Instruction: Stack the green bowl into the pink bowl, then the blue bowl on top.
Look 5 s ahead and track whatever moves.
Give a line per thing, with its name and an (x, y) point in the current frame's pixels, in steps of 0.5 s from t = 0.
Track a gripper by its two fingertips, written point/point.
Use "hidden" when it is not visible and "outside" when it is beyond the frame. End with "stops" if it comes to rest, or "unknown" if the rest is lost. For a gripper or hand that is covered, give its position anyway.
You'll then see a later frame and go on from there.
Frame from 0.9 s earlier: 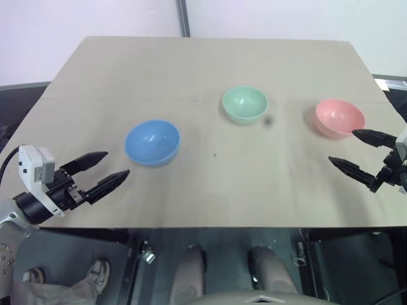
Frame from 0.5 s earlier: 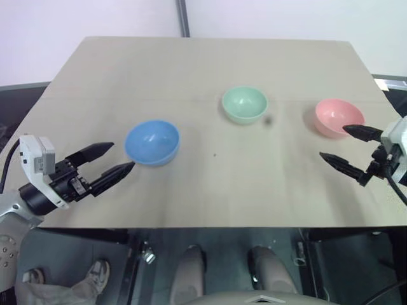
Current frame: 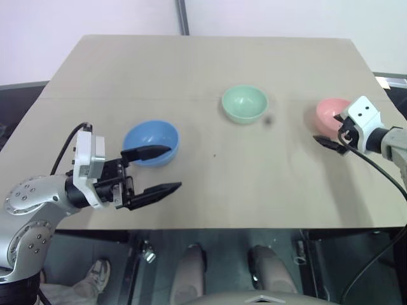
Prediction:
pink bowl: (340, 118) (340, 118) (301, 130) (262, 142) (231, 151) stops
green bowl: (245, 105) (245, 105) (245, 105) (245, 105) (245, 105) (245, 105) (242, 105) (237, 119) (232, 136) (227, 151) (229, 150)
blue bowl: (151, 143) (151, 143) (151, 143) (151, 143) (151, 143) (151, 143) (151, 143) (151, 143) (151, 143) (151, 143) (156, 132)
left gripper: (172, 149)/(182, 184) (177, 151)/(186, 188) (168, 152)/(179, 187) (159, 152)/(173, 185) (152, 152)/(168, 182) (154, 149)/(172, 178) (154, 149)/(172, 178) (150, 146)/(170, 174) (146, 142)/(167, 168) (141, 140)/(163, 163) (152, 138)/(169, 155)
right gripper: (333, 117)/(313, 137) (327, 123)/(319, 129) (290, 138)/(284, 146) (253, 153)/(249, 164) (222, 156)/(219, 172) (240, 110)/(233, 126) (245, 106)/(241, 121) (244, 117)/(241, 134) (241, 130)/(241, 148) (238, 139)/(240, 159) (246, 136)/(246, 157)

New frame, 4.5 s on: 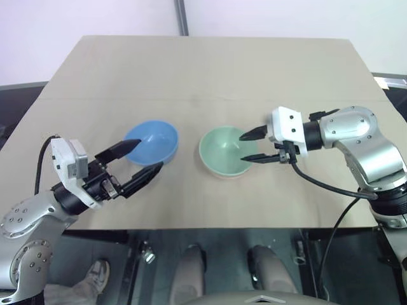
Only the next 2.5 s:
pink bowl: (229, 154) (231, 152) (232, 151) (233, 150) (235, 148) (231, 148)
green bowl: (227, 151) (229, 150) (232, 148) (233, 147) (236, 145) (231, 144)
blue bowl: (151, 143) (156, 132) (161, 121) (176, 100) (221, 127) (231, 140)
left gripper: (141, 140)/(163, 163) (152, 138)/(169, 155) (163, 137)/(174, 147) (181, 126)/(188, 133) (217, 124)/(219, 141) (222, 109)/(224, 133)
right gripper: (238, 139)/(240, 159) (246, 136)/(246, 157) (254, 133)/(252, 154) (264, 128)/(259, 151) (278, 128)/(272, 149) (285, 126)/(277, 148)

